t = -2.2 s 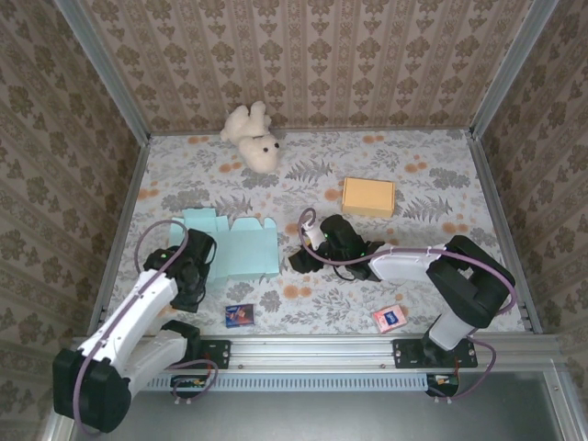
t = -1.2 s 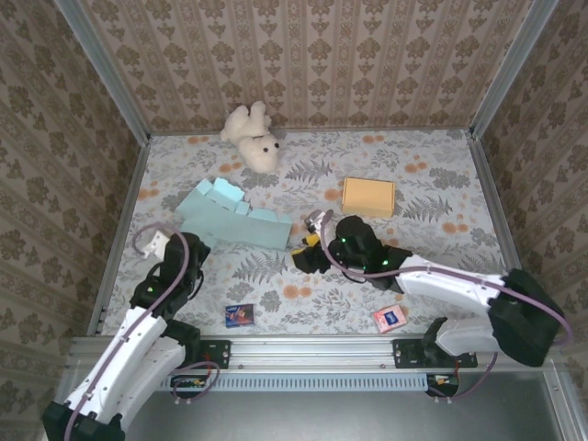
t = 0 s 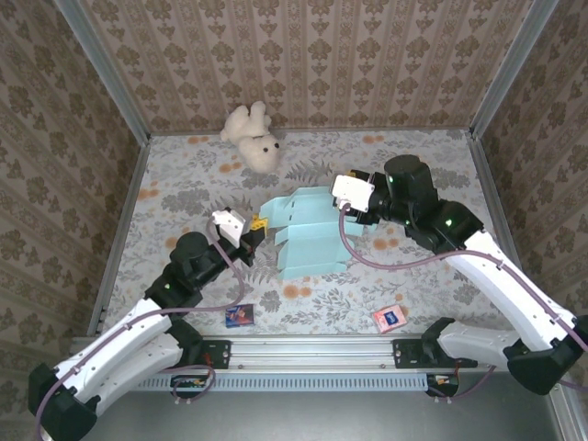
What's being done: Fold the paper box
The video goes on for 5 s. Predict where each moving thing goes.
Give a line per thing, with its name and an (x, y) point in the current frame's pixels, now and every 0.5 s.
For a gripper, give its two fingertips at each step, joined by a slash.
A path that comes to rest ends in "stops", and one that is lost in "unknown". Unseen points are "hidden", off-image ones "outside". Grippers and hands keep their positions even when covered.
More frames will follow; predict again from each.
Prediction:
light blue paper box: (311, 230) (314, 233) (313, 236) (315, 243) (314, 251) (313, 257) (314, 260) stops
robot's left gripper: (265, 219)/(265, 219) (264, 220)/(264, 220) (264, 220)/(264, 220) (248, 215)/(253, 217) (266, 227)/(270, 227) (263, 220)/(265, 219) (283, 215)/(285, 214) (294, 213)/(296, 213) (286, 233)/(289, 233) (291, 244)/(294, 243) (271, 237)/(274, 236)
robot's right gripper: (340, 198)/(345, 181) (344, 202)/(344, 185) (339, 194)/(339, 194) (329, 200)/(329, 200) (319, 208)/(319, 207) (322, 215)/(322, 215) (323, 215)/(323, 215) (325, 217)/(325, 217) (327, 215)/(327, 215) (329, 220)/(329, 220) (328, 220)/(329, 220)

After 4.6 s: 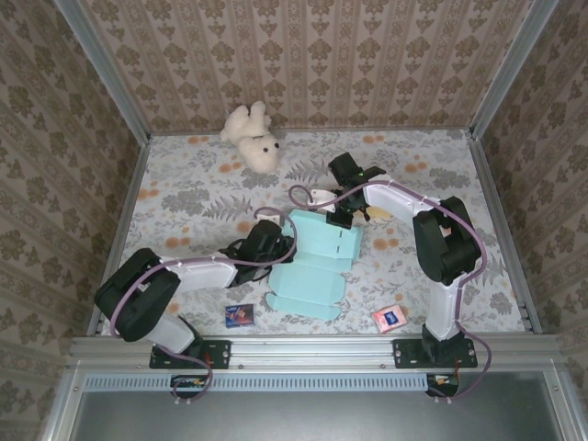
light blue paper box: (314, 263) (314, 263) (313, 262) (312, 257) (306, 261) (302, 259) stops
robot's left gripper: (290, 243)/(292, 243) (267, 241)/(270, 241) (278, 248)/(281, 248) (282, 241)/(285, 241) (240, 243)/(246, 242) (233, 253)/(240, 252) (227, 250)/(236, 250) (232, 248)/(244, 248) (247, 249)/(256, 250) (250, 246)/(257, 247) (264, 246)/(268, 247)
robot's right gripper: (329, 220)/(329, 220) (329, 220)/(329, 220) (330, 220)/(330, 220) (329, 214)/(329, 213) (313, 217)/(313, 216) (302, 220)/(302, 220) stops

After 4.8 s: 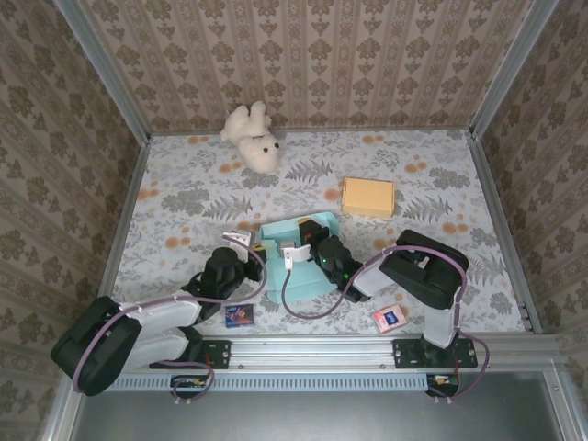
robot's left gripper: (259, 247)/(263, 248) (267, 242)/(273, 243) (266, 233)/(274, 235) (264, 230)/(267, 230) (258, 229)/(260, 228) (257, 227)/(263, 227) (249, 230)/(264, 230) (250, 239)/(266, 242) (255, 238)/(270, 242) (265, 231)/(268, 232) (267, 230)/(269, 231)

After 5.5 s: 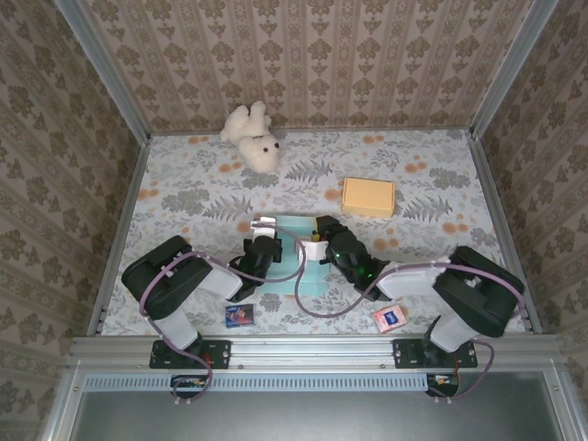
robot's right gripper: (315, 231)/(317, 218) (334, 222)/(351, 207) (311, 231)/(329, 226) (309, 229)/(328, 227) (306, 228)/(326, 229) (300, 232)/(317, 234) (302, 235)/(317, 235) (314, 240)/(334, 239) (319, 249)/(339, 247) (313, 247)/(332, 243) (300, 257)/(317, 252)

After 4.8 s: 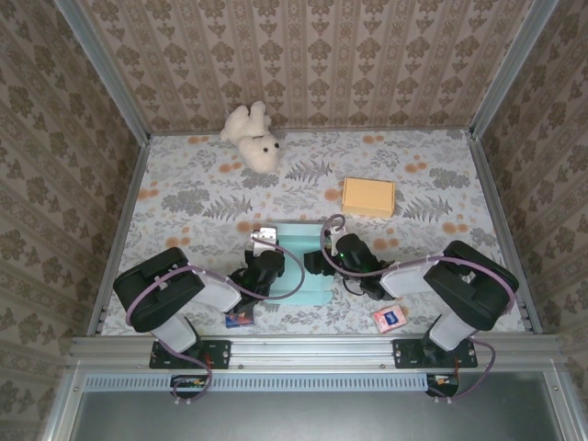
robot's right gripper: (306, 255)/(324, 250) (297, 254)/(315, 250) (301, 253)/(319, 247) (325, 250)/(346, 242) (358, 241)/(381, 237) (344, 248)/(364, 242) (333, 248)/(351, 241) (321, 252)/(335, 245) (311, 254)/(320, 249) (313, 245)/(321, 241) (312, 240)/(320, 236)

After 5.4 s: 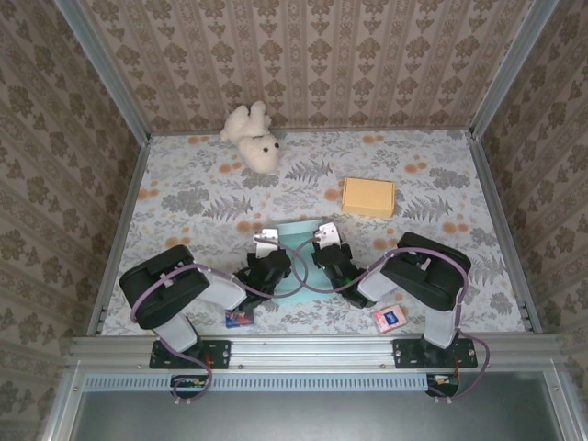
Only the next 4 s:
light blue paper box: (302, 262) (300, 262) (299, 262) (297, 262) (298, 262) (294, 261) (290, 260) stops
robot's left gripper: (270, 241)/(271, 241) (272, 242)/(274, 241) (262, 243)/(263, 243) (260, 244)/(262, 244) (263, 244)/(265, 244) (260, 244)/(261, 243) (264, 236)/(265, 236) (284, 224)/(286, 225) (291, 229)/(292, 230)
robot's right gripper: (320, 235)/(328, 232) (330, 229)/(338, 228) (317, 238)/(332, 234) (309, 238)/(323, 233) (318, 235)/(322, 233) (316, 246)/(333, 240) (338, 233)/(359, 227) (376, 228)/(406, 225) (387, 229)/(417, 226)

